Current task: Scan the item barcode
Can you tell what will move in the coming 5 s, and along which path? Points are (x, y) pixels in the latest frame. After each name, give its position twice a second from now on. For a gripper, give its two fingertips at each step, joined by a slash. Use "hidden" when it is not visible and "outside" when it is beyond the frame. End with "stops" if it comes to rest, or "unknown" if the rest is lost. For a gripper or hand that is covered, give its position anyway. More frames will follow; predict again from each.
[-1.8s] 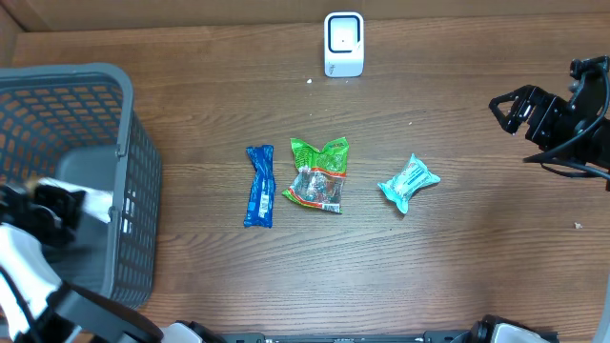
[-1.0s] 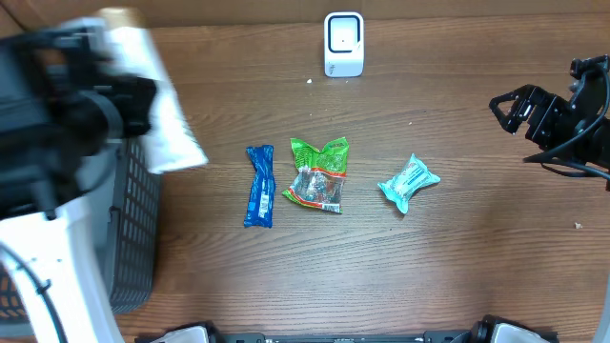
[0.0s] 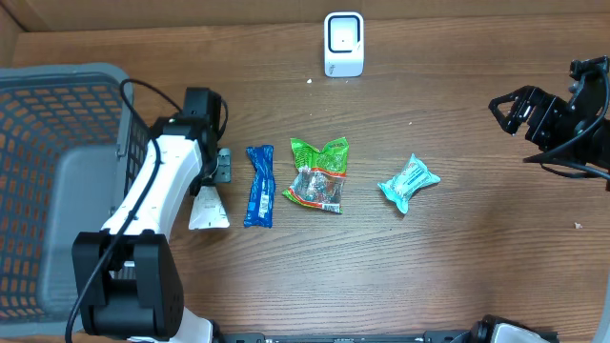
white tube with gold cap: (209, 183) (215, 181) (221, 179) (227, 177) (234, 174) (242, 172) stops
grey plastic basket: (69, 191) (63, 192) (58, 193) stops
robot's left gripper: (203, 178)/(203, 178) (179, 200)/(179, 200) (183, 193)/(183, 193) (225, 171)/(225, 171) (227, 169)/(227, 169) (242, 171)/(254, 172) (203, 135)/(245, 130) (179, 73)/(235, 69) (145, 78)/(207, 63) stops
robot's right gripper: (488, 106)/(527, 125) (488, 106)/(526, 125) (488, 106)/(526, 125) (488, 106)/(527, 124) (486, 106)/(524, 125) (484, 106)/(521, 126) (469, 126)/(503, 149) (421, 146)/(449, 161) (398, 174)/(423, 187) (406, 179)/(418, 182) (410, 157)/(441, 158)

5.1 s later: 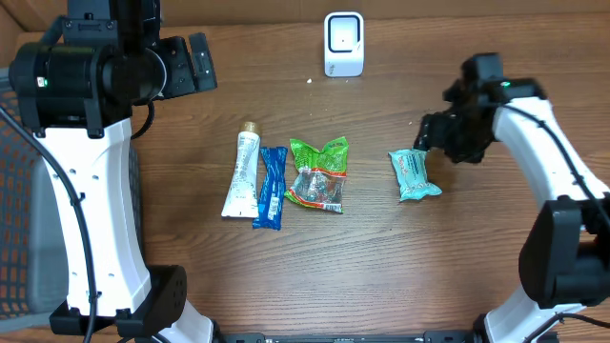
teal packet: (413, 175) (412, 174) (415, 156) (424, 146) (437, 150) (425, 147) (412, 157) (396, 170) (393, 172) (393, 172) (395, 180)
robot's right gripper: (414, 149)/(444, 157) (408, 184)/(428, 199) (405, 165)/(425, 179) (419, 159)/(422, 161) (437, 163)/(439, 163) (443, 178)/(445, 178) (404, 192)/(427, 186) (378, 208)/(401, 199) (373, 146)/(400, 145) (373, 145)/(396, 132) (410, 161)/(434, 157)

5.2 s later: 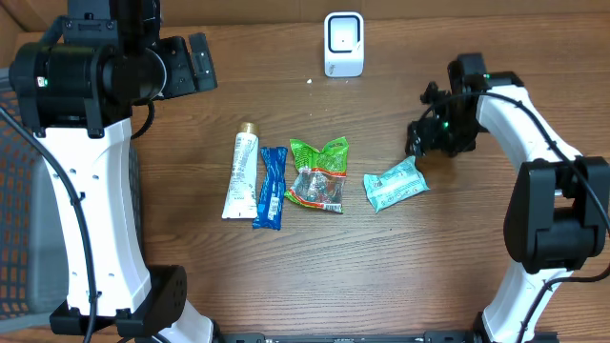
teal packet: (396, 185) (396, 186) (396, 186) (390, 187) (401, 166) (404, 124) (369, 108) (345, 45) (356, 16) (356, 10) (355, 25)
robot's right gripper: (406, 152)/(438, 148) (402, 164)/(430, 162) (396, 177)/(412, 174) (400, 184)/(402, 184) (416, 161)/(418, 162) (421, 121)/(422, 121) (378, 111)/(379, 110) (366, 42)/(367, 40) (369, 16)/(370, 14) (360, 12)/(360, 11) (355, 24)/(355, 23)

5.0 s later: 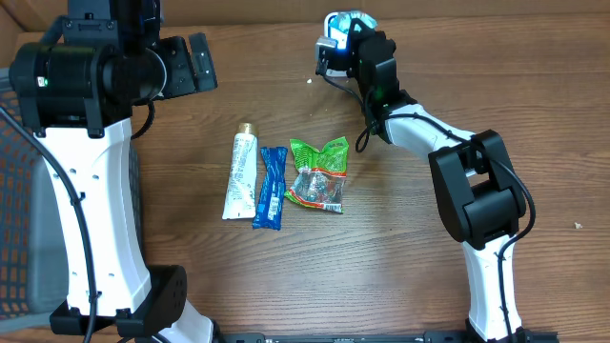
teal packet: (355, 25) (351, 18) (354, 23) (354, 57) (352, 109) (465, 118) (527, 147) (528, 150) (530, 148) (531, 148) hidden
robot's right gripper: (355, 24)/(355, 23) (355, 18)/(355, 16) (357, 18)/(357, 16) (360, 21)/(361, 20) (373, 112)/(374, 111) (492, 123)/(493, 124) (537, 153)/(538, 155) (540, 144)/(546, 160) (534, 134)/(541, 160) (490, 106)/(510, 140) (343, 145)/(378, 143)

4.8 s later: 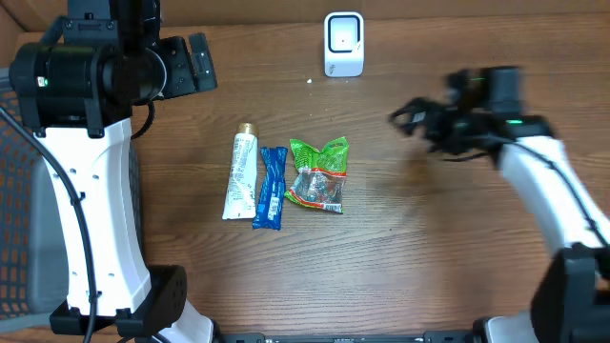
green snack bag: (317, 175) (317, 175) (338, 169) (358, 163) (378, 157) (377, 157) (374, 158) (367, 159) (358, 162) (364, 171) (362, 180)
robot's right gripper: (391, 120)/(422, 132) (332, 162)/(357, 154) (347, 154)/(347, 154) (407, 164)/(410, 166) (399, 132)/(435, 135) (379, 134)/(409, 124) (375, 156)/(395, 151) (371, 155)/(387, 151) (371, 161)/(372, 161) (360, 160)/(389, 170) (356, 163)/(381, 163)

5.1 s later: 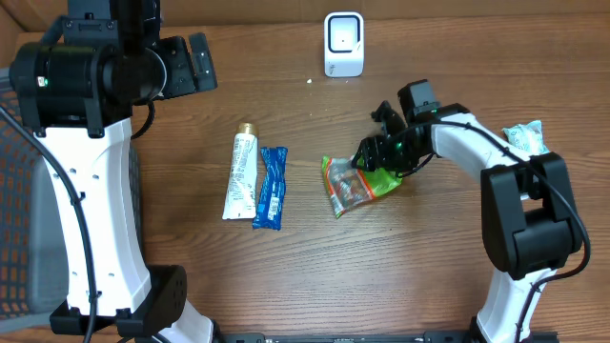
green snack bag: (360, 182) (357, 194) (370, 185) (377, 159) (390, 170) (386, 180) (378, 188) (373, 153) (385, 115) (383, 103) (371, 31)
robot's right gripper: (354, 169)/(375, 168) (364, 187)/(364, 187) (374, 168)/(375, 168) (375, 144)/(375, 144) (383, 147)/(415, 152) (391, 172)/(418, 172) (387, 183)/(388, 183) (371, 141)/(371, 141) (397, 111)/(397, 111) (391, 96)/(391, 96) (376, 57)/(376, 57)

